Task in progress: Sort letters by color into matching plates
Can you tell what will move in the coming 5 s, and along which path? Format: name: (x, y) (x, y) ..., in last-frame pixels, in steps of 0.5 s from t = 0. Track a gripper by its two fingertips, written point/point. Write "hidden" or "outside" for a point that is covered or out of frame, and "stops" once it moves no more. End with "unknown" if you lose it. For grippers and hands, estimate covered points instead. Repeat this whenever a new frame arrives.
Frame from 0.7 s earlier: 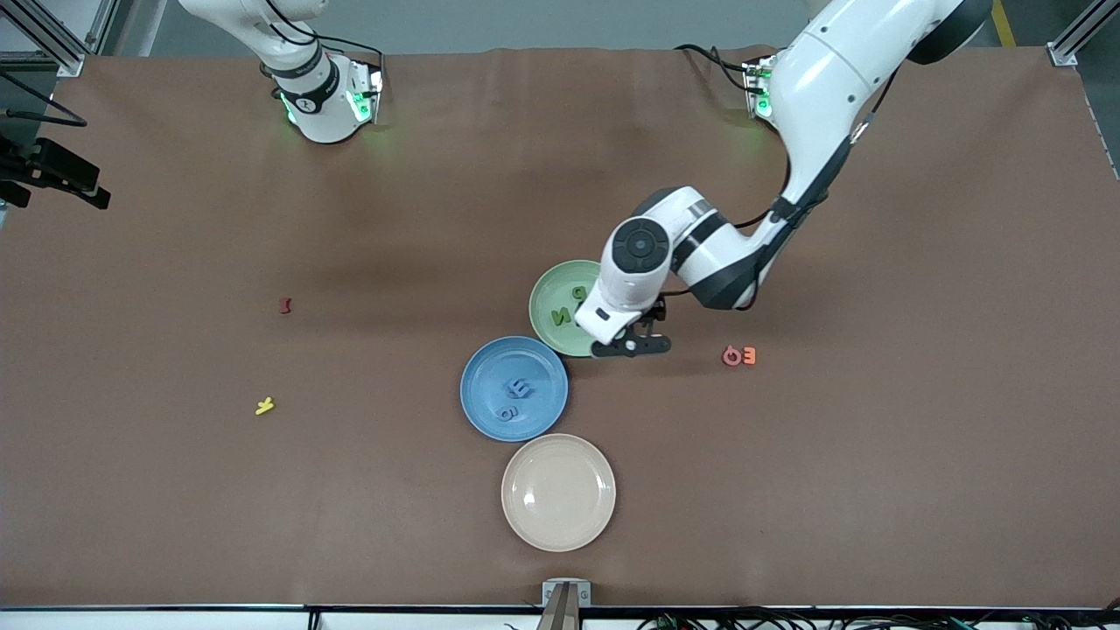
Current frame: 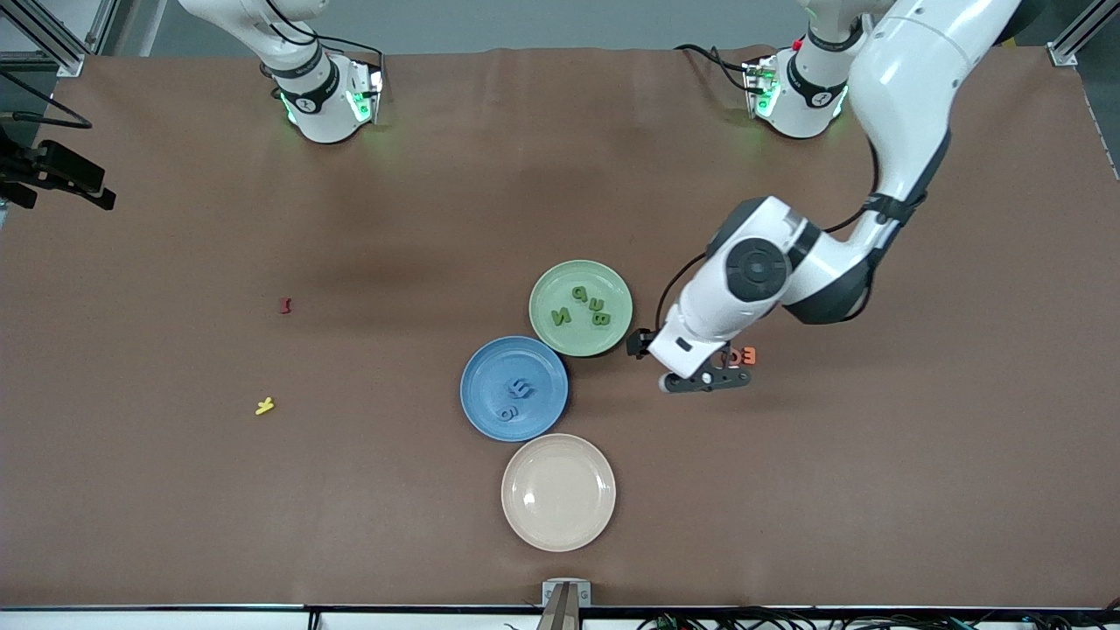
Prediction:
robot's left gripper: (640, 355)/(690, 350) (710, 361)/(760, 360) (820, 341)/(872, 341) (897, 333)/(956, 332) (956, 281)/(1023, 279) (974, 252)/(1049, 250) (958, 262)/(1029, 261) (958, 262)/(1030, 261) (954, 263)/(1024, 261) (955, 249)/(1026, 247) (966, 248)/(1039, 246)

